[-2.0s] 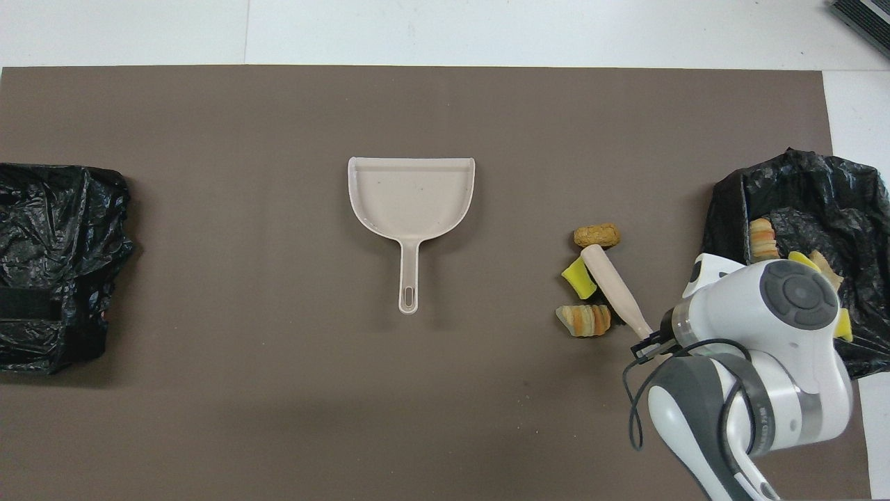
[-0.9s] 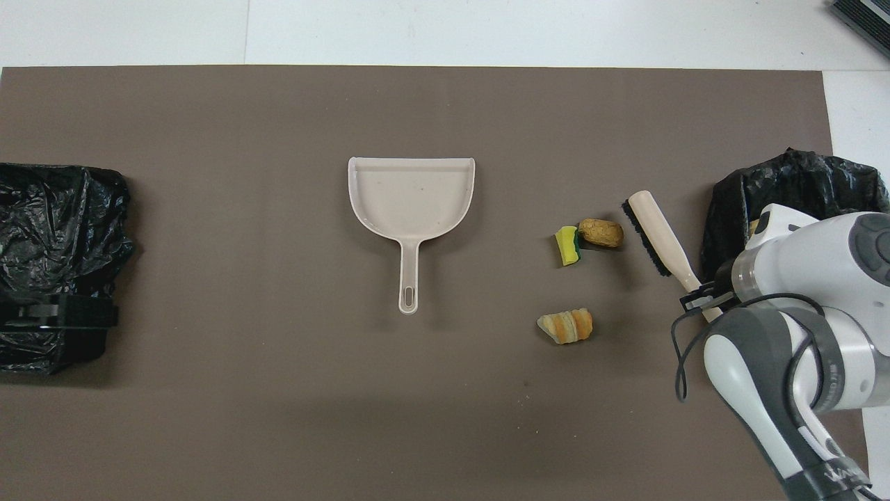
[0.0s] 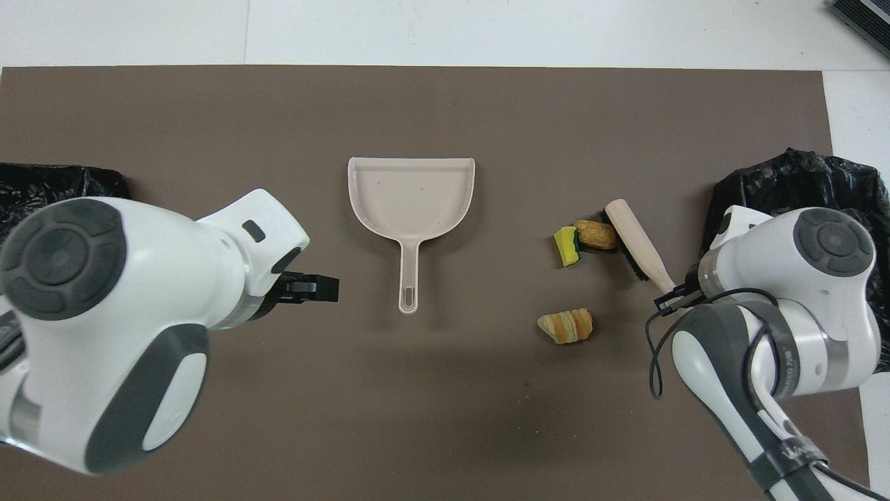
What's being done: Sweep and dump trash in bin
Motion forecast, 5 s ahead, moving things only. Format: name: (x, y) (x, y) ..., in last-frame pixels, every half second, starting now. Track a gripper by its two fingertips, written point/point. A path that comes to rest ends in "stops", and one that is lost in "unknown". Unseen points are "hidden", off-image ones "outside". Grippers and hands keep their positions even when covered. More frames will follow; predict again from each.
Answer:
beige dustpan: (410, 212) (410, 212) (410, 212) (418, 211) (402, 202) (386, 197) (344, 220) (360, 240) (377, 260) (389, 274) (384, 272)
beige hand brush: (656, 267) (594, 291) (620, 286) (638, 298) (628, 336) (615, 353) (568, 334) (542, 334) (516, 334) (477, 331) (447, 322)
yellow-green sponge piece: (567, 245) (505, 273) (502, 274) (502, 274) (502, 274) (502, 274) (502, 274) (482, 279) (461, 283) (400, 292) (389, 291)
brown nugget: (595, 234) (525, 262) (521, 263) (521, 263) (521, 263) (521, 263) (521, 263) (501, 265) (480, 266) (442, 270) (427, 261)
striped bread piece: (566, 326) (566, 326) (566, 326) (566, 326) (566, 326) (565, 326) (543, 324) (517, 326) (492, 327) (464, 328) (456, 305)
robot's left gripper: (393, 281)/(334, 281) (426, 270)/(374, 270) (432, 279)/(382, 273) (420, 282)/(397, 278) (393, 272)/(375, 268) (313, 251)/(298, 240) (264, 266)/(257, 249) (295, 287)/(292, 268) (311, 297)/(308, 279) stops
robot's right gripper: (663, 300)/(651, 307) (618, 316)/(607, 325) (642, 315)/(631, 323) (664, 331)/(650, 335) (652, 377)/(636, 377) (604, 384)/(589, 382) (564, 360)/(550, 358) (546, 347)/(532, 347) (528, 358)/(514, 359) (491, 363)/(477, 364) (436, 344)/(421, 346)

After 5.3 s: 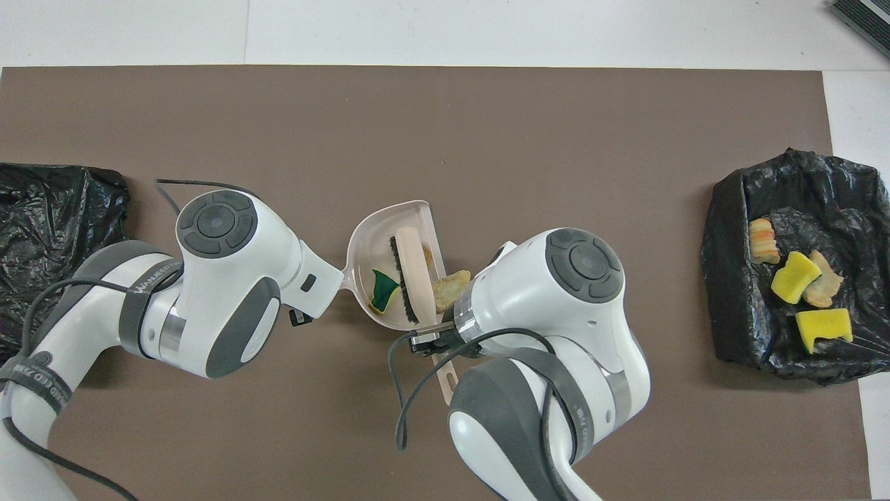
beige dustpan: (381, 270) (382, 267) (384, 267) (384, 267) (383, 265) (382, 264) (372, 257) (361, 248) (322, 229) (251, 211) (151, 194)
beige hand brush: (427, 316) (488, 310) (554, 312) (556, 315) (555, 316) (555, 317) (518, 328) (477, 340) (453, 342) (444, 343) (445, 349)
yellow-green sponge piece: (384, 289) (384, 288) (384, 288) (384, 288) (383, 285) (381, 285) (372, 278) (361, 269) (328, 253) (263, 237) (161, 222)
brown nugget: (417, 255) (420, 240) (423, 238) (423, 238) (421, 235) (420, 234) (408, 225) (394, 215) (356, 193) (283, 171) (171, 151)
striped bread piece: (451, 289) (450, 289) (449, 288) (449, 288) (449, 285) (448, 285) (436, 273) (424, 260) (385, 238) (317, 216) (212, 195)
robot's left gripper: (310, 296)/(305, 279) (310, 296)/(305, 279) (310, 296)/(305, 279) (310, 296)/(305, 279) (308, 295)/(303, 277) (308, 295)/(303, 277) (307, 295)/(302, 277) (283, 284)/(275, 269) (244, 275)/(235, 259) (159, 271)/(148, 257) (28, 264)/(14, 251)
robot's right gripper: (440, 347)/(426, 349) (510, 342)/(494, 346) (578, 341)/(564, 346) (579, 345)/(564, 350) (579, 346)/(564, 351) (576, 348)/(562, 352) (530, 364)/(516, 367) (479, 374)/(465, 375) (460, 376)/(446, 377) (457, 378)/(441, 379) (462, 388)/(446, 390)

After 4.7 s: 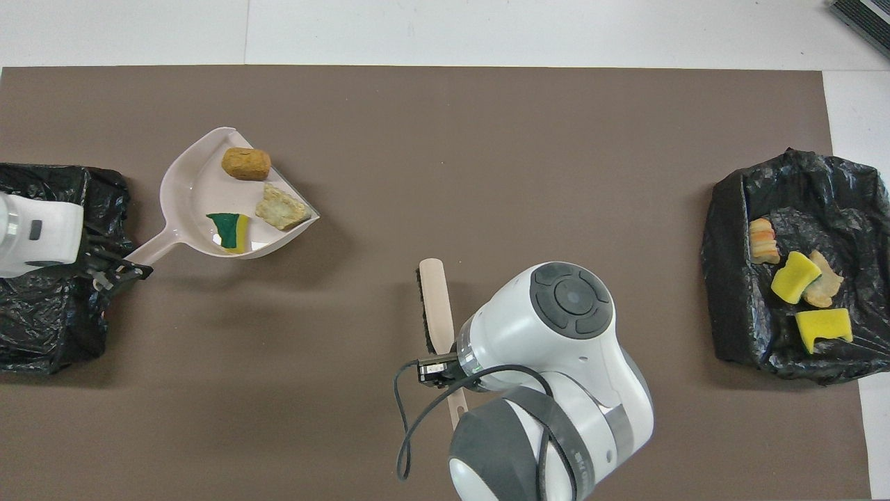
beige dustpan: (214, 205) (96, 185) (19, 170) (0, 177) (0, 207) (0, 231) (0, 254) hidden hidden (0, 218) (2, 217)
beige hand brush: (444, 345) (445, 352) (439, 372) (426, 395) (419, 402) (414, 407) (414, 410) stops
yellow-green sponge piece: (229, 231) (101, 214) (36, 206) hidden hidden hidden hidden hidden hidden (24, 313) (26, 308)
brown nugget: (246, 163) (105, 140) (35, 128) hidden (0, 173) (2, 182) (20, 201) (23, 213) (22, 216) (22, 216) hidden
striped bread piece: (281, 209) (151, 184) (47, 171) (9, 182) (20, 210) (25, 231) (24, 263) (18, 273) (14, 276) hidden hidden
robot's left gripper: (97, 269)/(85, 256) outside outside outside outside outside outside outside outside outside outside
robot's right gripper: (459, 381)/(443, 383) (463, 392)/(447, 394) (461, 408)/(446, 411) (431, 438)/(415, 440) (426, 445)/(411, 446) (423, 448)/(408, 449) (431, 447)/(400, 450) (463, 423)/(402, 426) (527, 372)/(460, 382) (627, 313)/(559, 325) (739, 265)/(672, 287)

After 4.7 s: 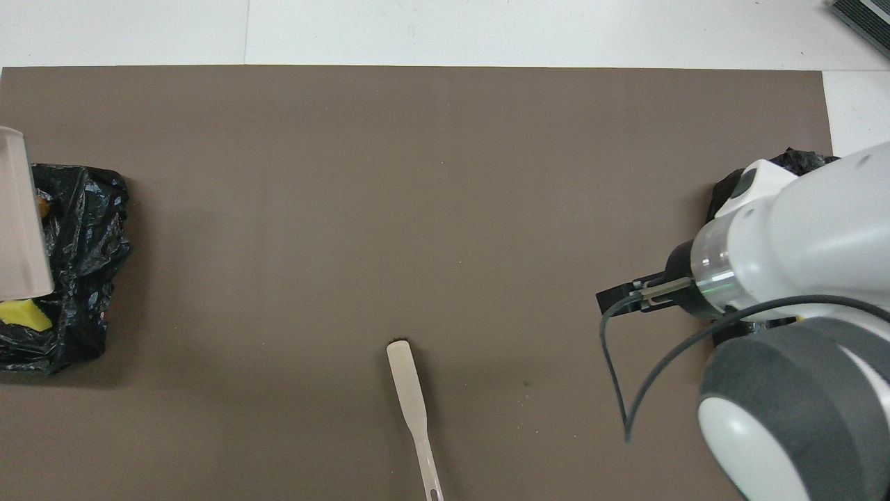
beige dustpan: (0, 218) (25, 210) (225, 168) (338, 180) (408, 206) (413, 216) stops
robot's left gripper: outside outside (218, 251)/(193, 246) (382, 264)/(362, 264) (421, 277)/(403, 278) (432, 271)/(390, 282) (354, 219)/(300, 240) (226, 234)/(159, 247) (125, 263)/(49, 267) (83, 281)/outside (83, 292)/outside
robot's right gripper: (680, 286)/(612, 303) (777, 259)/(710, 279) (835, 260)/(763, 267) (887, 258)/(811, 259) (874, 260)/(799, 255) (875, 258)/(797, 257) (873, 257)/(795, 258) stops

